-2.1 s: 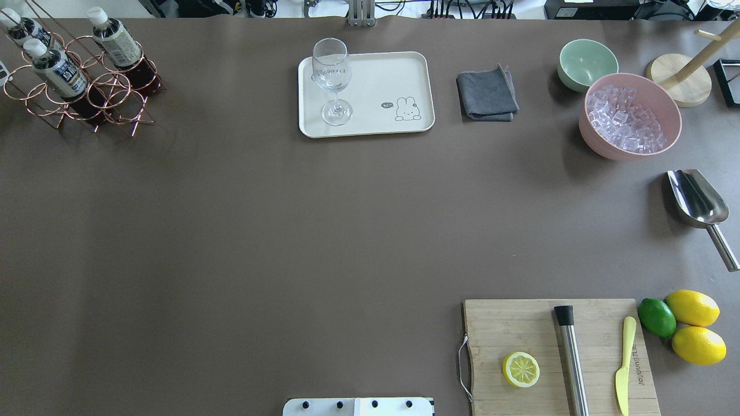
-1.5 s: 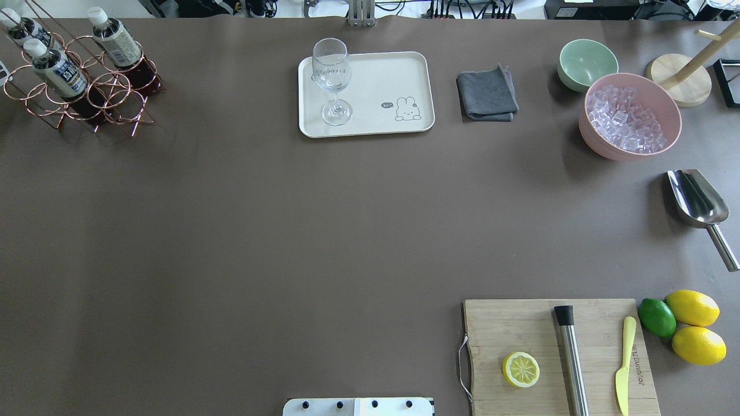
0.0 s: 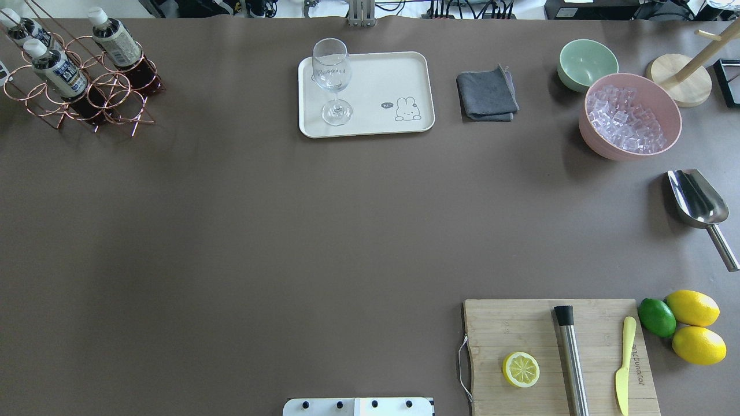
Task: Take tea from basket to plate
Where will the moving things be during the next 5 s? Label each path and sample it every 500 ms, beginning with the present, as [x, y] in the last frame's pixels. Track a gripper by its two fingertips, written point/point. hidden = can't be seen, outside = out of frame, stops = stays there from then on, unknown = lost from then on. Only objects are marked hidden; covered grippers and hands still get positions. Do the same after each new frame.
copper wire basket: [79, 79] [79, 79] [79, 79] [79, 79] [79, 79] [79, 79] [79, 79] [79, 79] [79, 79] [71, 85] [90, 111]
white-capped tea bottle: [126, 54] [126, 54] [126, 54] [126, 54] [126, 54] [126, 54] [126, 54] [126, 54] [126, 54] [117, 58] [140, 78]
white-capped tea bottle: [67, 82] [67, 82] [67, 82] [67, 82] [67, 82] [67, 82] [67, 82] [67, 82] [67, 82] [55, 87] [76, 115]
white-capped tea bottle: [39, 46] [39, 46] [39, 46] [39, 46] [39, 46] [39, 46] [39, 46] [39, 46] [39, 46] [29, 47] [44, 71]

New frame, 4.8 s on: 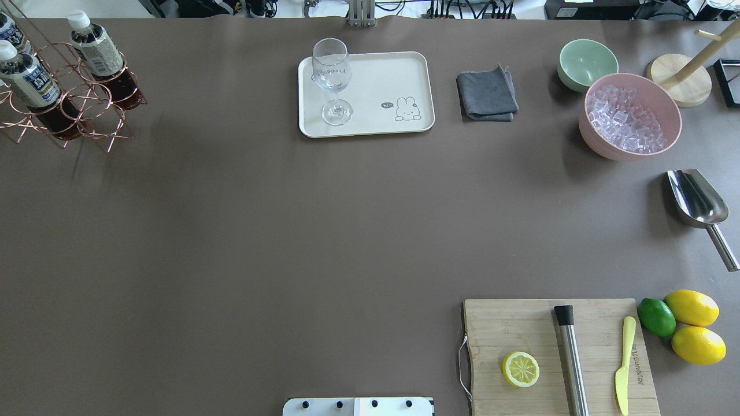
copper wire basket: [60, 92] [134, 138] [267, 199] [339, 241] [345, 241] [334, 239] [331, 238] [335, 234] [339, 233] [327, 237] [328, 239]
white-capped tea bottle: [106, 62] [190, 102] [318, 160] [388, 202] [393, 203] [381, 207] [377, 208] [381, 202] [384, 197] [373, 207] [373, 207]
white-capped tea bottle: [39, 92] [130, 149] [265, 214] [338, 259] [344, 259] [333, 258] [330, 260] [334, 255] [339, 252] [326, 258] [327, 259]
white-capped tea bottle: [15, 49] [88, 105] [215, 172] [285, 213] [290, 213] [282, 211] [279, 213] [282, 211] [284, 210] [276, 212] [276, 214]
robot's left gripper: outside [59, 58]/[61, 47] [231, 141]/[232, 128] [326, 193]/[325, 180] [334, 202]/[333, 189] [328, 201]/[327, 188] [330, 193]/[329, 180] [332, 194]/[331, 181] [324, 197]/[322, 184] stops
robot's right gripper: outside outside outside outside outside outside outside outside outside [715, 152]/outside [636, 157]/[659, 137]

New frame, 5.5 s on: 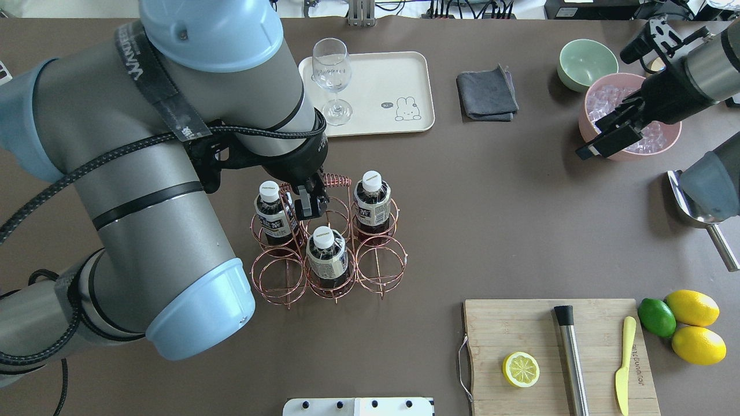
robot's right gripper: [579, 156]/[596, 130] [513, 163]/[533, 136] [452, 187]/[473, 159] [394, 205]/[421, 175] [376, 204]/[406, 174] [361, 204]/[393, 175] [356, 204]/[390, 171] [351, 223]/[384, 187] [362, 218]/[394, 180] [371, 197]/[402, 163] [362, 202]/[393, 171]

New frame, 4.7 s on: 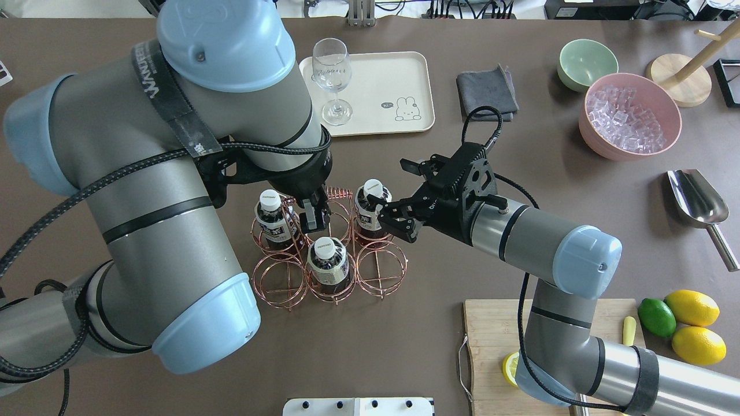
copper wire basket: [328, 247] [328, 247] [328, 247] [328, 247] [328, 247] [329, 247] [330, 247] [331, 247] [331, 246] [310, 222] [231, 173]
white-capped tea bottle: [372, 210] [372, 210] [372, 210] [372, 210] [372, 210] [373, 209] [378, 199] [386, 178] [402, 156] [426, 134] [446, 105]
white-capped tea bottle: [330, 267] [330, 267] [330, 267] [330, 267] [330, 267] [330, 267] [331, 267] [332, 267] [331, 264] [307, 240] [222, 192]
white-capped tea bottle: [275, 222] [275, 222] [275, 222] [275, 222] [275, 222] [275, 222] [276, 223] [276, 225] [275, 223] [255, 199] [182, 144]
robot's left gripper: [323, 217]/[322, 204] [323, 217]/[322, 204] [323, 217]/[322, 205] [323, 217]/[322, 205] [323, 217]/[322, 205] [323, 217]/[322, 205] [324, 217]/[322, 205] [324, 217]/[322, 205] [323, 217]/[322, 205] [288, 188]/[286, 174] [172, 117]/[173, 103]
robot's right gripper: [369, 197]/[399, 164] [360, 204]/[390, 173] [362, 202]/[386, 177] [359, 197]/[380, 176] [355, 194]/[374, 175] [358, 189]/[370, 177] [366, 170]/[379, 157] [375, 142]/[388, 129] [399, 103]/[413, 91] [420, 87]/[433, 77] [446, 57]/[461, 49]

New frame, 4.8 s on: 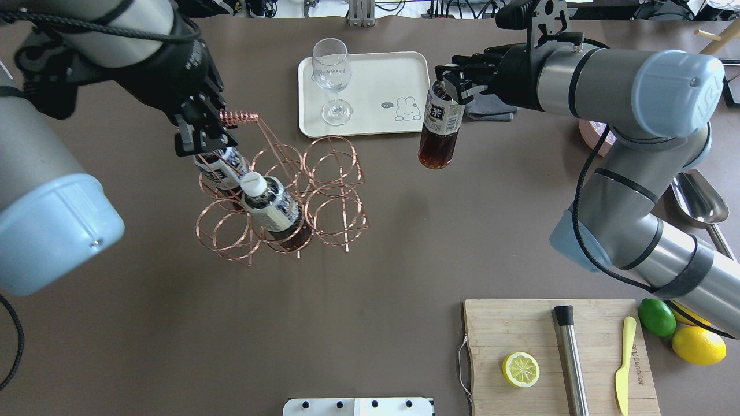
copper wire basket: [283, 193] [152, 142] [110, 129] [75, 118] [51, 109] [49, 99] [60, 65] [56, 78] [55, 81] stops
white-capped tea bottle: [442, 120] [451, 81] [437, 75] [422, 72] [409, 70] [405, 75] stops
white-capped tea bottle: [276, 214] [141, 160] [90, 143] [46, 128] [22, 114] [20, 101] [36, 77] [28, 83] [28, 85] [32, 87] [35, 90]
white-capped tea bottle: [230, 172] [110, 103] [69, 93] [34, 86] [12, 81] [11, 72] [24, 39] [15, 47] stops
robot's left gripper: [232, 147]/[232, 133] [60, 77]/[64, 63] outside outside outside outside outside outside outside outside outside
robot's right gripper: [437, 72]/[451, 64] [450, 30]/[465, 24] [438, 0]/outside [418, 9]/[434, 6] [409, 25]/[425, 22] [403, 35]/[419, 33] [397, 41]/[419, 37] [387, 43]/[431, 35] [402, 42]/[446, 32] [446, 68]/[486, 57] [497, 106]/[532, 97]

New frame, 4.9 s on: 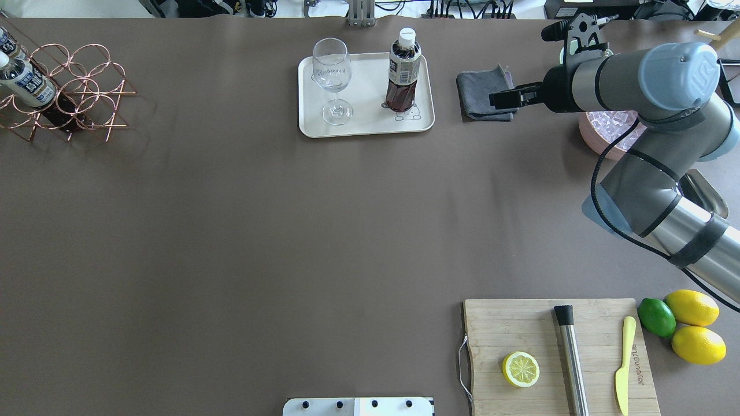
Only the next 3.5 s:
robot's right gripper: [490, 101]/[525, 91] [546, 130]/[582, 125] [610, 142]/[650, 137] [712, 151]/outside outside outside outside outside

